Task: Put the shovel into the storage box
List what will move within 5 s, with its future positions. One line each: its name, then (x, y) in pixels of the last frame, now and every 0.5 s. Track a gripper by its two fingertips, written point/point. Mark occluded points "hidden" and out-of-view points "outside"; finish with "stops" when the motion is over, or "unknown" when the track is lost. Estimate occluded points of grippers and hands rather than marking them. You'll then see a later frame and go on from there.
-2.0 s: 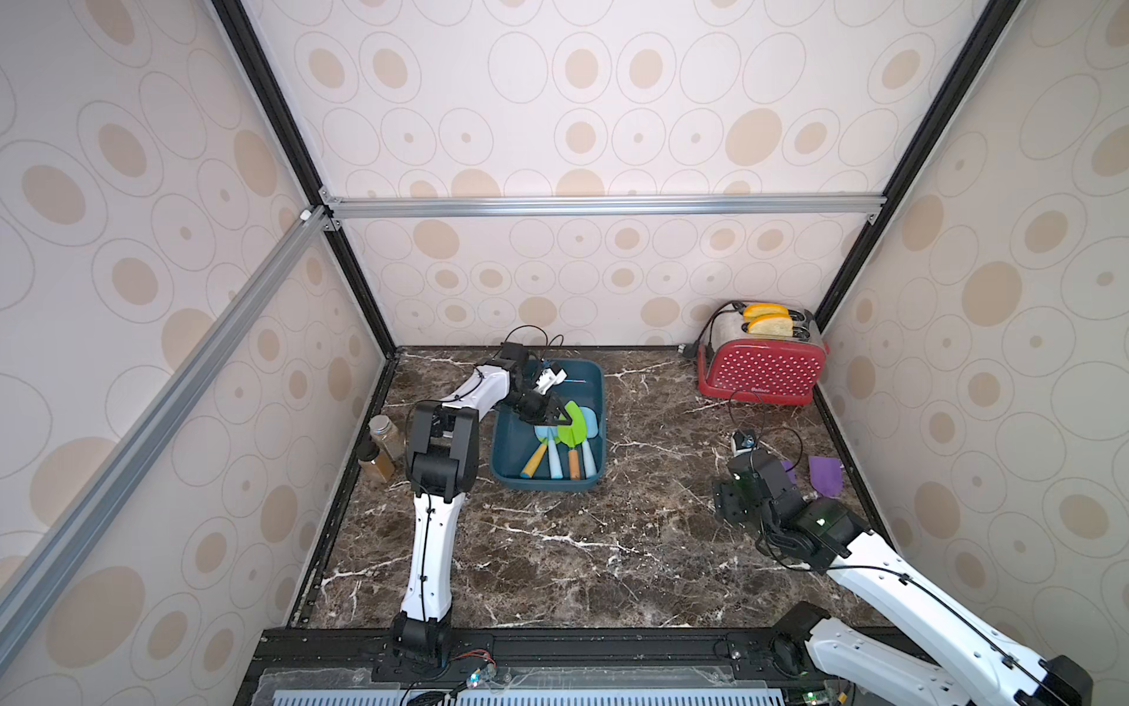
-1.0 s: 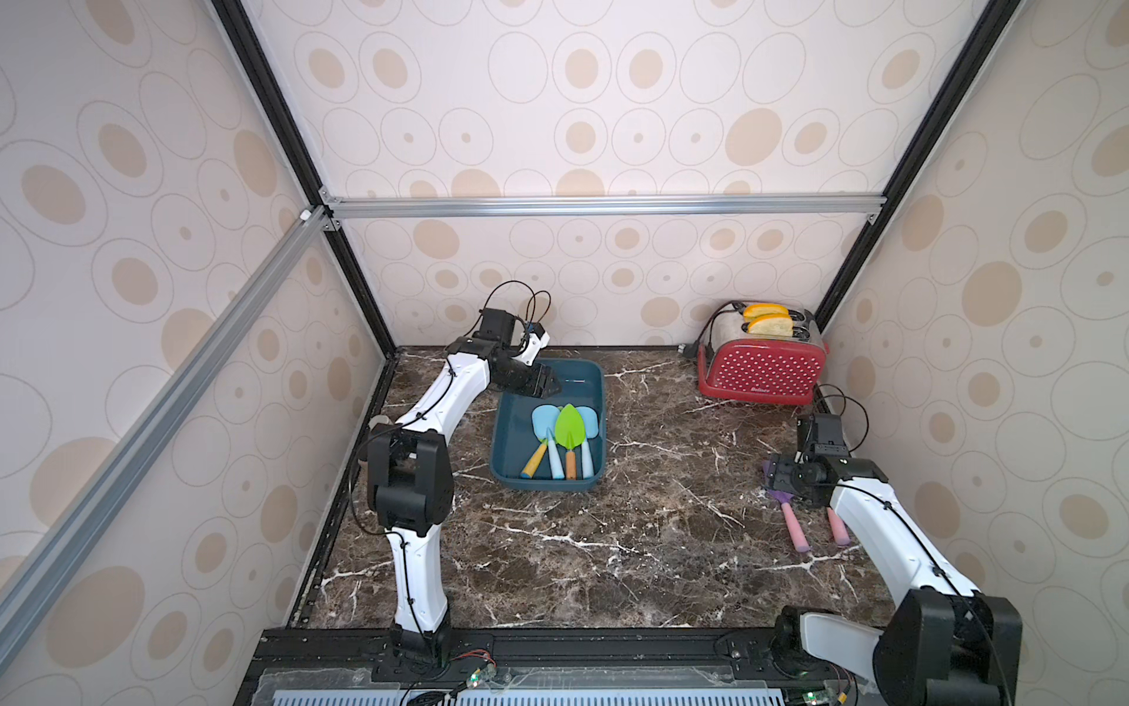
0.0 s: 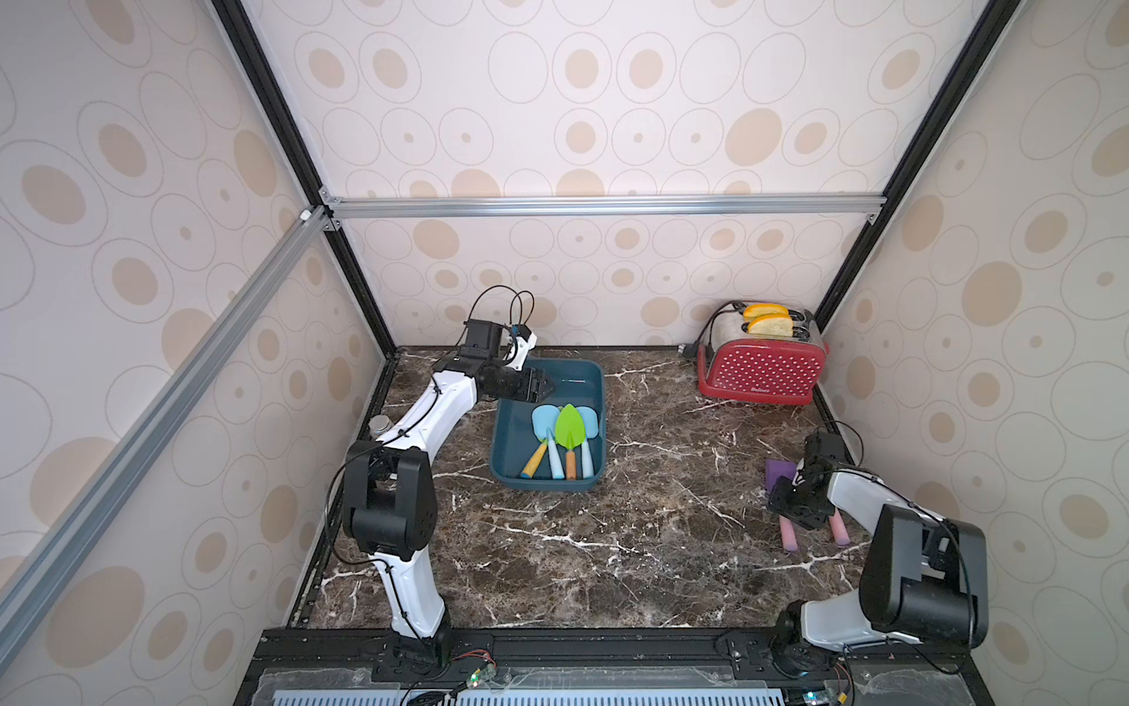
purple shovel with pink handle: (783, 498) (753, 492) (689, 443) (655, 435) (635, 431) (628, 435) (610, 426) (548, 394) (522, 433) stops
robot's left gripper: (528, 385)/(552, 388) (541, 387)/(563, 386) (584, 403)/(603, 403) (603, 411)/(622, 413) (609, 412)/(624, 413) (620, 406)/(622, 406) (615, 405)/(618, 405) (541, 364)/(543, 364) (523, 407)/(526, 408) (521, 416)/(524, 417) (517, 417)/(528, 419)
robot's right gripper: (768, 507)/(785, 518) (745, 505)/(750, 509) (686, 461)/(692, 461) (654, 450)/(660, 448) (630, 447)/(636, 445) (626, 450)/(632, 447) (629, 440)/(649, 431) (686, 454)/(714, 444) (692, 467)/(721, 457) (695, 473)/(724, 463) (695, 476)/(724, 466)

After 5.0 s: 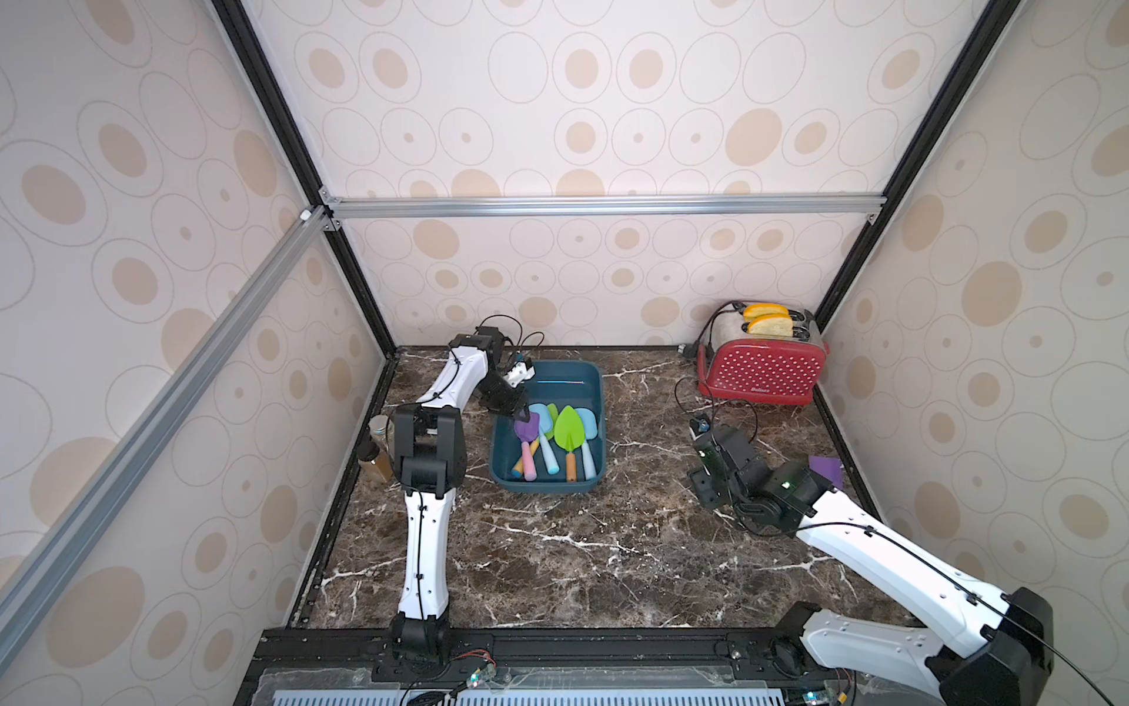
purple shovel with pink handle: (831, 492) (831, 492) (831, 492) (829, 492) (833, 492) (748, 450) (668, 423) (635, 419) (625, 420) (618, 410) (571, 387)
robot's left gripper: (517, 418)/(528, 420) (509, 369)/(526, 373) (531, 366)/(549, 369) (534, 366)/(552, 369) (535, 368)/(553, 371) (551, 378)/(568, 377) (597, 395)/(611, 396) (604, 402)/(619, 402) (616, 395)/(618, 394) (616, 394)/(618, 394) (549, 348)/(551, 348)
robot's right gripper: (695, 476)/(724, 466) (732, 462)/(768, 459) (816, 501)/(851, 515) (818, 512)/(845, 526) (822, 514)/(831, 521) (761, 483)/(771, 486) (667, 451)/(676, 449) (641, 449)/(649, 445) (632, 451)/(641, 447) (635, 442)/(651, 433) (716, 455)/(745, 445)

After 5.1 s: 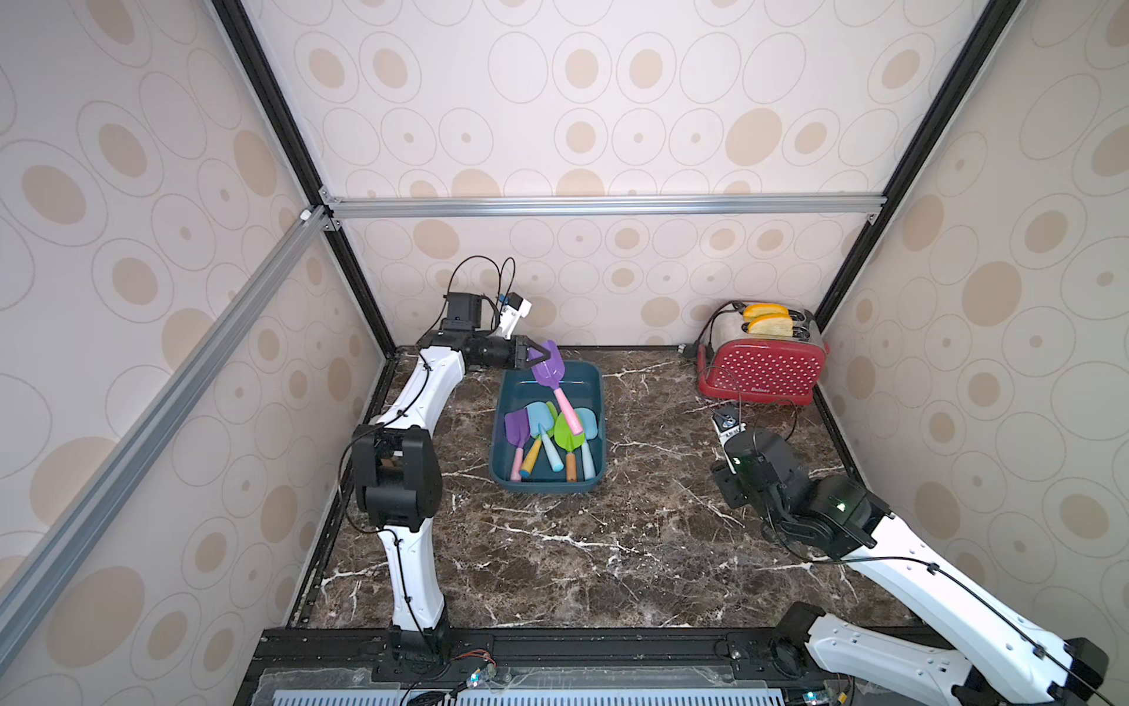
purple shovel with pink handle: (556, 381) (567, 422) (573, 435) (576, 440) stops
robot's left gripper: (548, 356)/(550, 356) (560, 399)/(562, 399) (580, 417)/(582, 417) (573, 415)/(582, 415) (549, 404)/(564, 407) (518, 389)/(548, 398) (441, 424)/(486, 426) (410, 436)/(454, 430) (408, 441)/(452, 433) (421, 438)/(463, 434) (426, 437)/(468, 436)
robot's right gripper: (716, 463)/(744, 453) (707, 469)/(735, 459) (702, 472)/(730, 462) (699, 472)/(731, 461) (698, 471)/(729, 461) (697, 466)/(736, 454) (746, 456)/(796, 460) (768, 458)/(817, 464) (761, 457)/(808, 463) (753, 452)/(799, 457) (745, 443)/(790, 445)

